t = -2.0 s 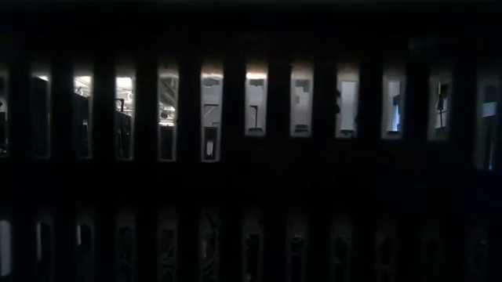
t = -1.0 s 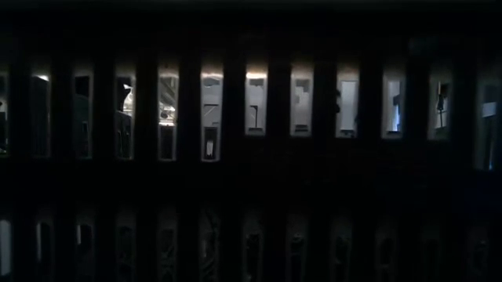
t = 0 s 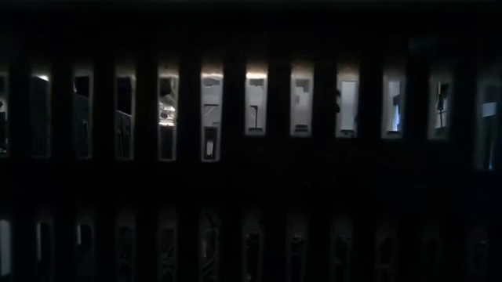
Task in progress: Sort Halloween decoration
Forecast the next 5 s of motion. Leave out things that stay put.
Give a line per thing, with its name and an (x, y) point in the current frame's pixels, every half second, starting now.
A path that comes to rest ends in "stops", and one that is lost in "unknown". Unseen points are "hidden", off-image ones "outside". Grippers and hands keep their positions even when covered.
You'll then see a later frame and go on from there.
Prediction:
black slotted plastic crate: (249, 142) (249, 142) (249, 142) (249, 142) (249, 142) (296, 142) (314, 142) (331, 142) stops

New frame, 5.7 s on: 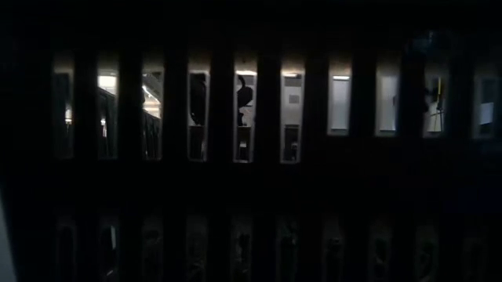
black slotted plastic crate: (329, 142) (329, 142) (329, 142) (329, 142) (329, 142) (325, 142) (319, 142) stops

